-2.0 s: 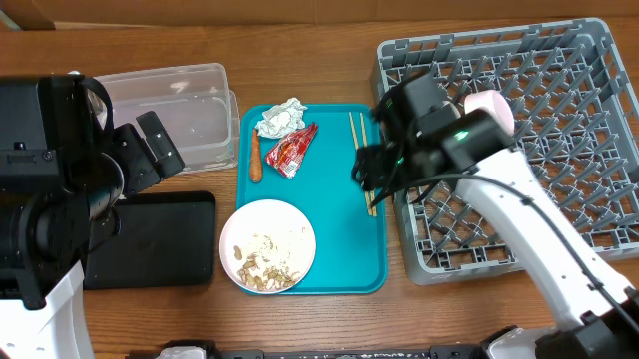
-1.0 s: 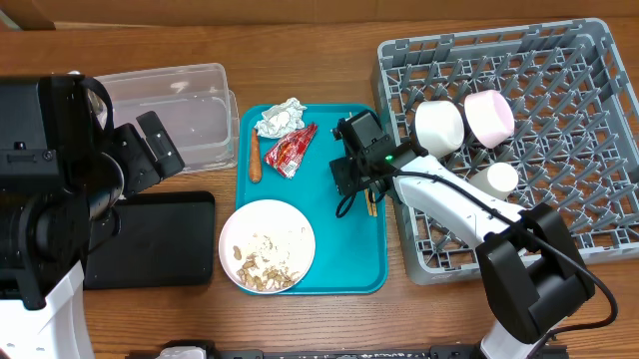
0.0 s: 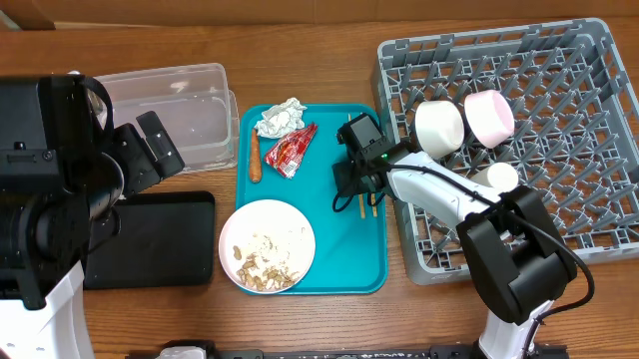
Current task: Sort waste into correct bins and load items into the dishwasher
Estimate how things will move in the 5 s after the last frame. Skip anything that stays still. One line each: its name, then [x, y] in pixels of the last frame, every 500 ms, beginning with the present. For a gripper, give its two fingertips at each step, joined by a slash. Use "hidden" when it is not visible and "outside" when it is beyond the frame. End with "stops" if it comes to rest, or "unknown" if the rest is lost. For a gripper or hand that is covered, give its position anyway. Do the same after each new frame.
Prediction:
wooden chopstick: [355, 166] [345, 171] [345, 173] [345, 174] [345, 174] [346, 174] [394, 111] [409, 132] hidden hidden hidden
robot's right gripper: [341, 182]/[362, 177] [346, 193]/[349, 193] [336, 157]/[336, 157] [337, 157]/[356, 154] [341, 184]/[353, 181] [352, 186]/[352, 186] [392, 116]/[392, 116] [407, 124]/[421, 119] [364, 151]/[381, 145] [357, 163]/[373, 159] [367, 174]/[371, 173]

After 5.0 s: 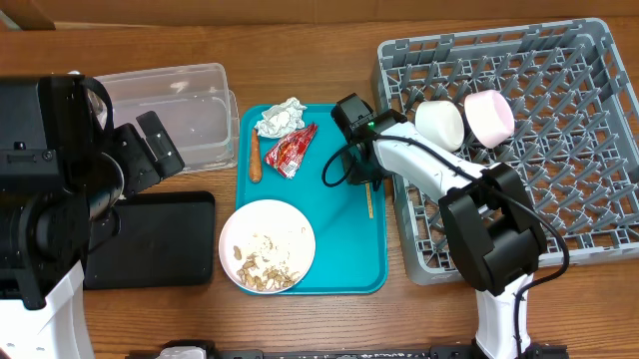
wooden chopstick: [364, 167] [356, 177] hidden hidden hidden hidden hidden hidden hidden hidden hidden
robot's left gripper: [99, 173]/[166, 139] [99, 173]/[166, 139] [99, 173]/[166, 139] [99, 173]/[166, 139] [99, 173]/[166, 139] [118, 153]/[182, 120] [230, 168]/[279, 159] [256, 179]/[301, 171] [267, 147]/[308, 144] [263, 158]/[302, 159] [279, 173]/[279, 173]
robot's right gripper: [367, 174]/[371, 173] [360, 180]/[360, 180] [407, 100]/[407, 100] [400, 123]/[423, 117] [405, 105]/[437, 99] [470, 82]/[543, 75] [461, 79]/[533, 73] [457, 78]/[526, 72] stops

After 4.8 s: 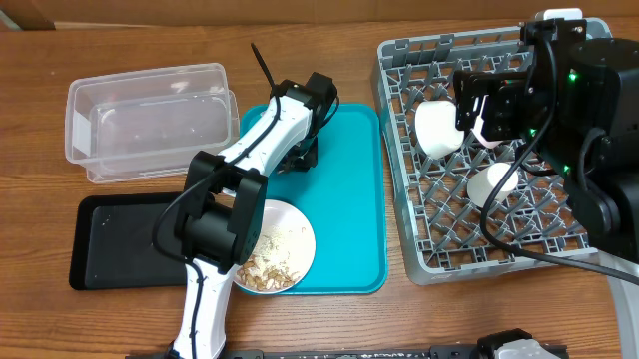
red foil wrapper: [288, 149] [290, 141] [208, 130] [173, 126] [170, 127] [170, 127] [170, 127] [170, 127] [161, 127] [154, 125] [153, 125]
crumpled white napkin: hidden hidden [281, 119] [281, 119] [281, 119] [283, 118] [288, 116] [279, 118] [209, 123] [176, 130] [182, 134]
robot's left gripper: [276, 168]/[287, 169] [268, 160]/[269, 160] [166, 146]/[193, 130] [198, 115]/[236, 95] [248, 107]/[294, 98] [256, 126]/[298, 119] [276, 123]/[288, 121] [279, 137]/[279, 137] [192, 84]/[197, 82] [212, 111]/[251, 100] [246, 171]/[278, 163]

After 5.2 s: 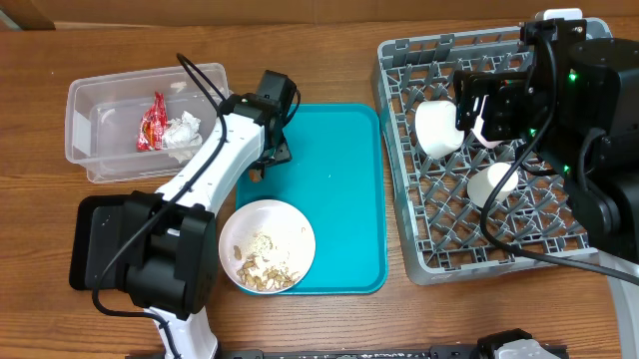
small orange carrot: [255, 157] hidden hidden hidden hidden hidden [258, 165] hidden hidden hidden [169, 247]
robot's left gripper: [241, 164]/[271, 155] [251, 175]/[274, 172] [249, 175]/[275, 171] [251, 167]/[273, 163] [249, 169]/[269, 165] [252, 171]/[263, 169] [249, 166]/[260, 165] [245, 191]/[258, 189] [190, 238]/[202, 231] [168, 259]/[174, 249] [174, 256]/[198, 231]

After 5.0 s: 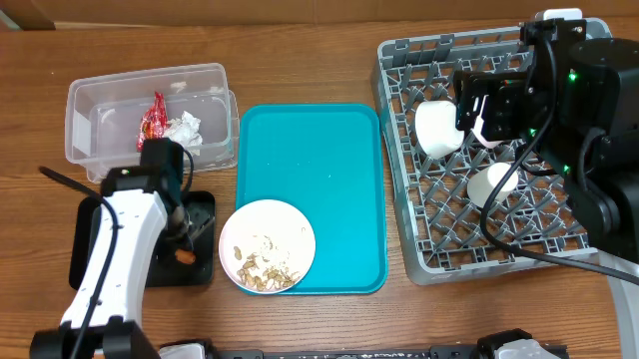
pale pink plate: [267, 246] [267, 246] [267, 246] [267, 246] [266, 225] [268, 209] [268, 222] [246, 231] [235, 221] [208, 215] [190, 210]
rice and peanut scraps: [266, 264] [266, 264] [266, 264] [266, 264] [267, 244] [264, 224] [264, 237] [243, 246] [233, 238] [207, 234] [190, 232]
robot's left gripper: [174, 256]/[198, 231] [264, 220]/[291, 222] [303, 230]/[322, 232] [298, 228]/[315, 229] [307, 223]/[312, 224] [306, 218]/[306, 218] [309, 233]/[309, 233] [289, 242]/[289, 242] [281, 226]/[281, 226] [255, 205]/[255, 205] [231, 191]/[232, 191]

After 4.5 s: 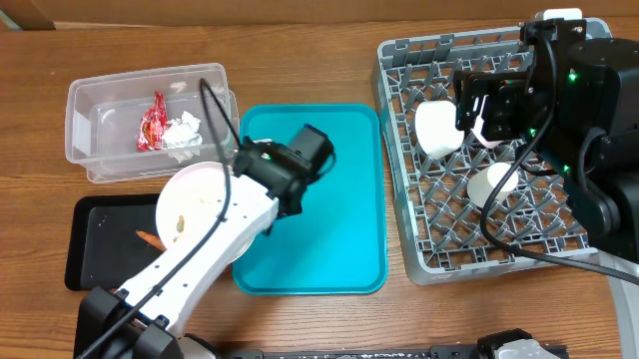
pale pink plate: [208, 215] [190, 210] [173, 205] [168, 214] [162, 213] [158, 207] [159, 201] [167, 207] [234, 137] [316, 61] [402, 85]
rice and peanut scraps: [207, 234] [190, 232] [174, 229] [167, 255] [162, 257] stops
robot's left gripper: [255, 205]/[255, 205] [231, 191]/[232, 191] [209, 177]/[209, 177] [195, 189]/[196, 189] [165, 179]/[166, 178] [159, 196]/[159, 196] [157, 195]/[157, 195] [162, 203]/[162, 203] [211, 157]/[211, 157] [330, 68]/[330, 68] [399, 81]/[399, 81]

